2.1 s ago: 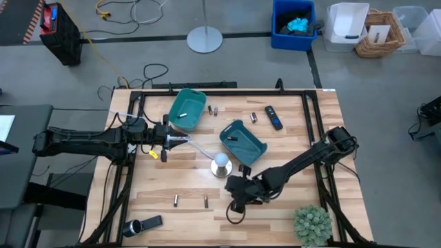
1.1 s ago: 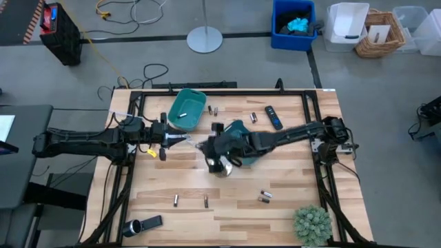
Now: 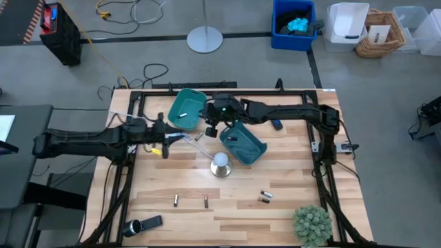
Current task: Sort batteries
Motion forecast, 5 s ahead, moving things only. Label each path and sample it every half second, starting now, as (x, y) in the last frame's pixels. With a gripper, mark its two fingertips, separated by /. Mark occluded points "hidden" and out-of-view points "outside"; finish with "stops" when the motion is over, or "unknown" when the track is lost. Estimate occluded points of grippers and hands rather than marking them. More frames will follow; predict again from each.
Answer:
robot's left gripper: (184, 131)/(185, 136) (190, 129)/(191, 133) (188, 129)/(189, 133) (187, 130)/(189, 134) (190, 135)/(192, 138) (176, 140)/(178, 143) (180, 153)/(182, 156) (180, 152)/(182, 156) stops
robot's right gripper: (198, 115)/(199, 110) (205, 121)/(206, 115) (201, 137)/(201, 131) (200, 158)/(199, 151) (197, 146)/(197, 139) (199, 148)/(198, 141) (202, 128)/(203, 122) (235, 107)/(239, 101) (246, 106)/(251, 102) (247, 118)/(251, 113) (248, 118)/(252, 114)

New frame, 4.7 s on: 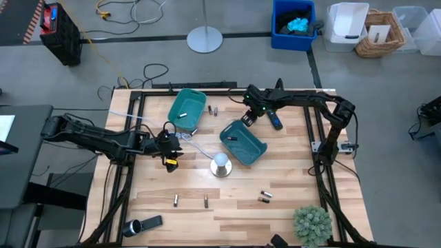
robot's left gripper: (183, 150)/(184, 153) (183, 150)/(184, 153) (183, 150)/(184, 153) (183, 150)/(184, 153) (183, 149)/(184, 153) (183, 149)/(184, 153) (183, 149)/(184, 153) (183, 148)/(184, 151) (183, 148)/(184, 151) (184, 146)/(185, 150) (184, 139)/(185, 142)
robot's right gripper: (247, 118)/(251, 113) (247, 119)/(251, 115) (247, 119)/(252, 115) (244, 121)/(248, 116) (244, 125)/(249, 120) (244, 122)/(246, 119) (245, 120)/(246, 118) (245, 120)/(246, 118) (245, 117)/(246, 116) (240, 111)/(241, 109) (211, 112)/(212, 110)

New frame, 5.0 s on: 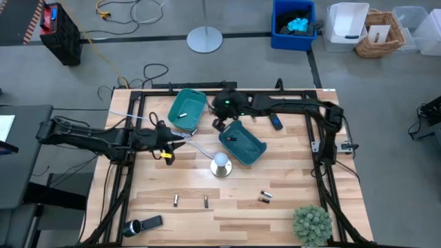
robot's left gripper: (184, 139)/(185, 142) (177, 138)/(178, 142) (175, 138)/(176, 142) (175, 138)/(176, 142) (174, 138)/(175, 142) (174, 139)/(175, 143) (173, 139)/(175, 143) (173, 139)/(175, 143) (177, 137)/(178, 141) (175, 112)/(177, 116) (173, 108)/(175, 111)
robot's right gripper: (211, 112)/(212, 110) (187, 109)/(188, 107) (183, 112)/(186, 105) (190, 132)/(189, 125) (201, 118)/(203, 110) (239, 111)/(244, 106) (251, 115)/(255, 111) (251, 118)/(258, 113) (245, 113)/(251, 108) (246, 115)/(252, 110) (247, 117)/(254, 113)

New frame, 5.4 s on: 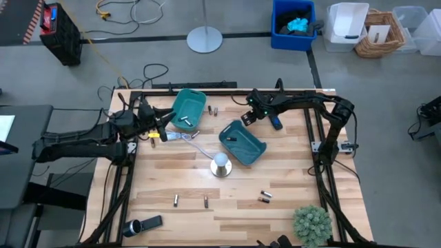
robot's left gripper: (174, 109)/(176, 113) (174, 119)/(176, 123) (172, 135)/(174, 138) (155, 142)/(161, 145) (147, 142)/(157, 145) (149, 143)/(158, 146) (153, 143)/(158, 145) (157, 144)/(158, 145) (160, 147)/(162, 149) (169, 154)/(170, 156) (196, 145)/(196, 146)
robot's right gripper: (248, 118)/(254, 114) (244, 112)/(250, 107) (240, 106)/(246, 98) (244, 127)/(249, 117) (237, 134)/(242, 124) (237, 134)/(242, 124) (237, 134)/(242, 124) (237, 134)/(242, 124) (237, 134)/(242, 124) (237, 131)/(242, 122) (236, 130)/(242, 120)

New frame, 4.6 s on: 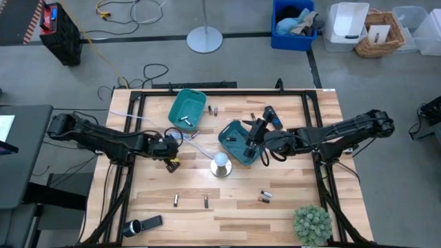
dark teal bin: (243, 143) (243, 143) (243, 143) (243, 143) (243, 143) (243, 143) (243, 143) (244, 141) (250, 138) stops
robot's left gripper: (174, 153)/(175, 154) (200, 142)/(201, 143) (223, 130)/(224, 132) (235, 134)/(236, 137) (234, 128)/(236, 135) (211, 120)/(213, 127) (197, 136)/(198, 142) (195, 142)/(196, 148) stops
robot's right gripper: (237, 131)/(242, 121) (236, 130)/(242, 120) (236, 127)/(242, 117) (249, 125)/(254, 114) (252, 115)/(259, 107) (250, 110)/(257, 105) (248, 114)/(255, 109) (247, 117)/(255, 113) (248, 118)/(252, 116) stops

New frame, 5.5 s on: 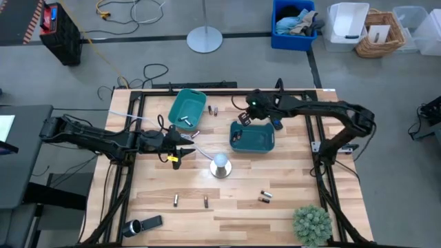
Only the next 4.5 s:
robot's left gripper: (194, 143)/(195, 150) (192, 146)/(193, 152) (190, 152)/(191, 158) (182, 169)/(183, 175) (173, 183)/(177, 189) (175, 192)/(182, 199) (170, 197)/(178, 202) (172, 197)/(180, 203) (173, 199)/(176, 201) (173, 197)/(175, 198)
robot's right gripper: (245, 111)/(246, 111) (240, 130)/(242, 128) (240, 131)/(245, 124) (231, 137)/(235, 129) (222, 140)/(225, 131) (220, 144)/(223, 134) (222, 158)/(224, 147) (223, 163)/(225, 153) stops

